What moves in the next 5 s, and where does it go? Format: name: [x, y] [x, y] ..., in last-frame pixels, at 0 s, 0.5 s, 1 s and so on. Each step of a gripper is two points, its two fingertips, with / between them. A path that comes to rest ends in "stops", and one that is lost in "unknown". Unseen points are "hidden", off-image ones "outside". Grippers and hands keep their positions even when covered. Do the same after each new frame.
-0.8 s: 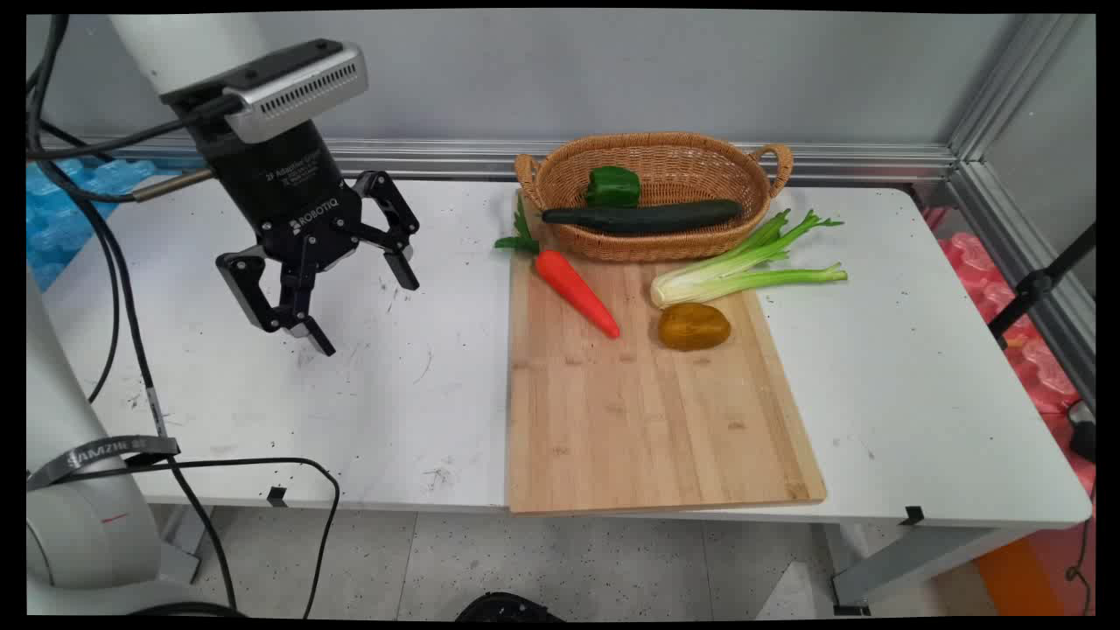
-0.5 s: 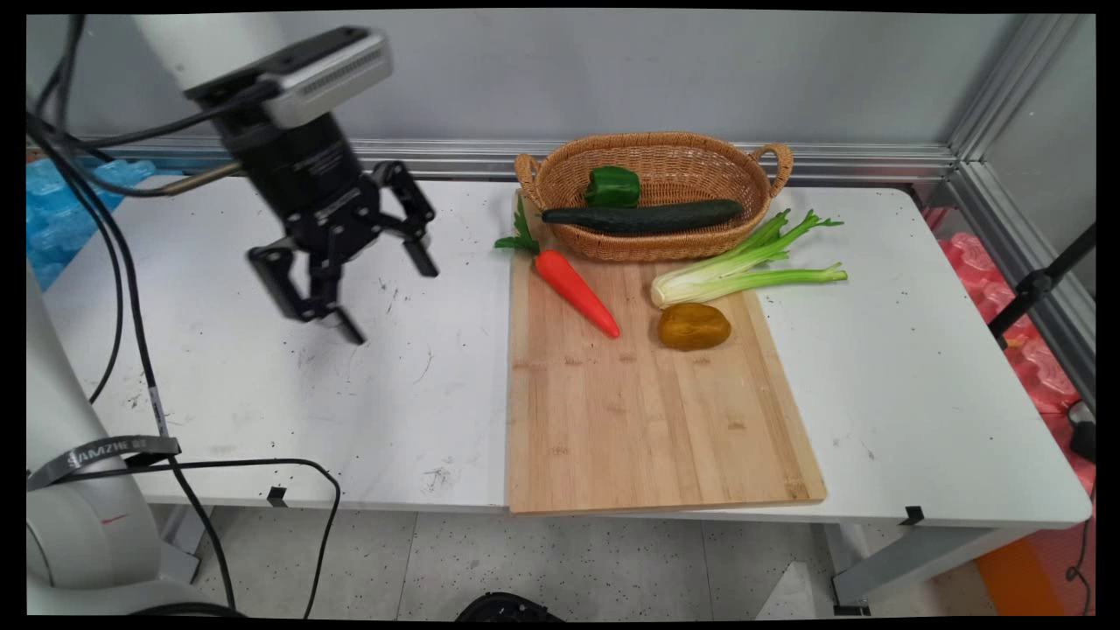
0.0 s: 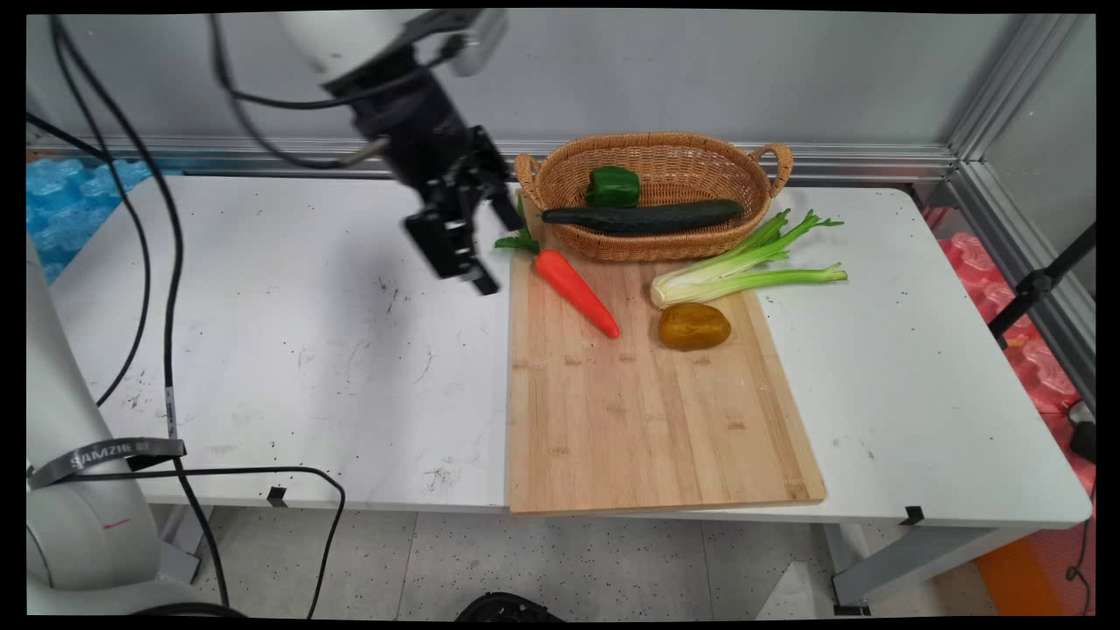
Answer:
brown potato: [693, 326] [693, 326] [693, 326] [693, 326] [693, 326] [693, 329] [690, 298] [683, 238] [670, 167] [658, 108] [665, 103]
robot gripper: [492, 292]/[520, 227] [570, 295]/[579, 230] [642, 301]/[635, 236] [676, 327]/[668, 265] [690, 347]/[683, 289] [691, 348]/[685, 304] [689, 314]/[683, 279] [685, 250]/[677, 218] [676, 178]/[668, 151] [669, 117]/[659, 95] [676, 111]/[666, 91]

